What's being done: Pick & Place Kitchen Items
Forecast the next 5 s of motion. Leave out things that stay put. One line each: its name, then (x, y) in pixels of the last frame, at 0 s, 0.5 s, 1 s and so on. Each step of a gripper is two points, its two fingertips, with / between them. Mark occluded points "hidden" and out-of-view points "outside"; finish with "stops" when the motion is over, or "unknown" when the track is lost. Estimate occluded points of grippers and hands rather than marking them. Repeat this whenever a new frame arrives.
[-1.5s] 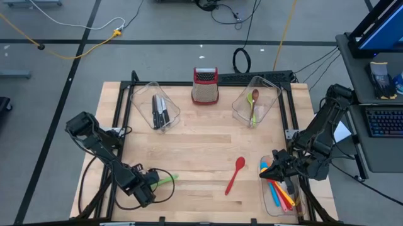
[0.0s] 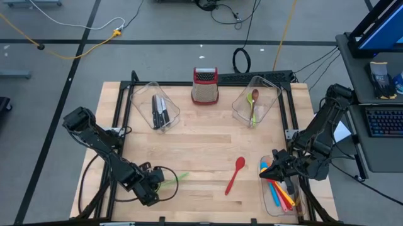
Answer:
green spatula: (169, 183) (184, 180) (200, 175) (207, 168) (211, 164) (214, 162) (216, 162) (218, 161) (220, 161) (236, 160) (265, 159)
robot's left gripper: (158, 186)/(158, 186) (172, 183)/(172, 183) (190, 179)/(190, 179) (198, 170)/(198, 170) (203, 165)/(203, 165) (206, 164)/(206, 164) (207, 164)/(207, 164) (208, 163)/(208, 163) (209, 162)/(209, 162) (209, 149)/(209, 149) (209, 142)/(209, 142)
robot's right gripper: (260, 176)/(260, 176) (256, 174)/(256, 174) (239, 179)/(239, 179) (226, 173)/(225, 170) (225, 172)/(224, 165) (221, 169)/(221, 159) (208, 161)/(208, 153) (210, 157)/(210, 153) (212, 154)/(212, 154) (224, 154)/(224, 154) (247, 150)/(247, 150)

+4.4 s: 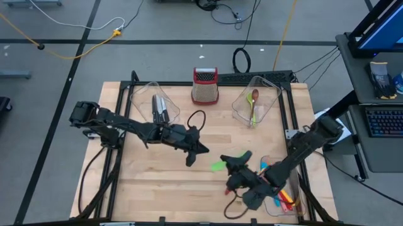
green spatula: (229, 161) (263, 158) (270, 163) (278, 177) (283, 188) (279, 186) (280, 186) (276, 186) stops
robot's left gripper: (209, 152)/(209, 152) (209, 142)/(209, 142) (209, 142)/(209, 142) (209, 143)/(209, 144) (209, 148)/(209, 149) (209, 150)/(209, 151) (209, 150)/(209, 151) (209, 150)/(209, 151) (207, 164)/(206, 165) (215, 170)/(215, 171) (231, 172)/(231, 173)
robot's right gripper: (221, 155)/(221, 155) (244, 150)/(244, 150) (258, 161)/(258, 160) (277, 176)/(277, 176) (275, 184)/(275, 184) (273, 181)/(273, 181) (272, 182)/(273, 181) (274, 187)/(277, 186) (271, 189)/(272, 188) (265, 189)/(265, 188) (263, 185)/(263, 185)

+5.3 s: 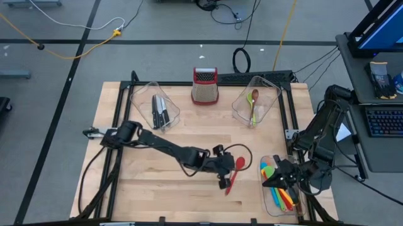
robot's left gripper: (234, 167)/(234, 168) (232, 168)/(234, 174) (232, 172)/(234, 182) (231, 172)/(233, 181) (224, 169)/(225, 176) (224, 172)/(224, 173) (225, 172)/(225, 172) (226, 171)/(227, 172) (229, 168)/(229, 168) (228, 168)/(228, 170) (214, 165)/(214, 175)

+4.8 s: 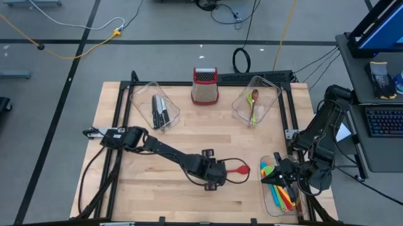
red spoon: (232, 171) (232, 171) (232, 171) (235, 169) (237, 168) (230, 159) (232, 151) (239, 147) (247, 160) (252, 166) (253, 167)
robot's left gripper: (216, 166)/(216, 172) (215, 164)/(216, 175) (213, 167)/(214, 173) (218, 169)/(219, 171) (217, 169)/(218, 170) (213, 161)/(213, 162) (216, 151)/(216, 153) (218, 150)/(218, 152) (224, 162)/(224, 164) (230, 168)/(230, 170) (231, 169)/(231, 171)
robot's right gripper: (262, 182)/(262, 182) (262, 182)/(262, 182) (262, 182)/(262, 182) (261, 181)/(261, 180) (261, 181)/(261, 181) (261, 181)/(261, 181) (259, 178)/(259, 177) (247, 158)/(247, 157) (246, 162)/(244, 156) (234, 171)/(231, 156) (233, 172)/(231, 159)

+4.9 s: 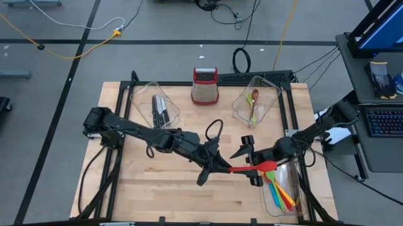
red spoon: (253, 168) (254, 166) (250, 161) (250, 143) (254, 116) (258, 95) (259, 93) (256, 97) (256, 101) stops
robot's left gripper: (231, 169)/(231, 171) (231, 168)/(231, 171) (229, 165)/(228, 171) (211, 136)/(213, 145) (201, 135)/(203, 142) (200, 139)/(202, 145) (200, 141)/(202, 148) stops
robot's right gripper: (233, 172)/(230, 158) (233, 169)/(233, 167) (233, 166)/(232, 164) (229, 143)/(229, 141) (248, 105)/(249, 104) (247, 100)/(248, 99) (252, 101)/(253, 101) (253, 106)/(254, 106) (252, 111)/(253, 111) stops

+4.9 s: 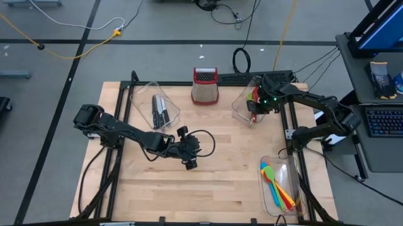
robot's left gripper: (200, 142)/(202, 149) (200, 143)/(201, 150) (200, 143)/(201, 150) (200, 143)/(202, 150) (200, 145)/(201, 151) (197, 154)/(198, 161) (199, 148)/(200, 154) (194, 128)/(195, 135) (168, 124)/(169, 131) (160, 134)/(159, 140) (160, 137)/(158, 144)
robot's right gripper: (253, 114)/(254, 114) (253, 114)/(254, 114) (252, 112)/(253, 113) (251, 112)/(254, 112) (249, 105)/(253, 106) (256, 108)/(257, 108) (256, 125)/(256, 125) (253, 128)/(253, 128) (255, 136)/(255, 136) (266, 134)/(266, 134) (257, 140)/(257, 140)

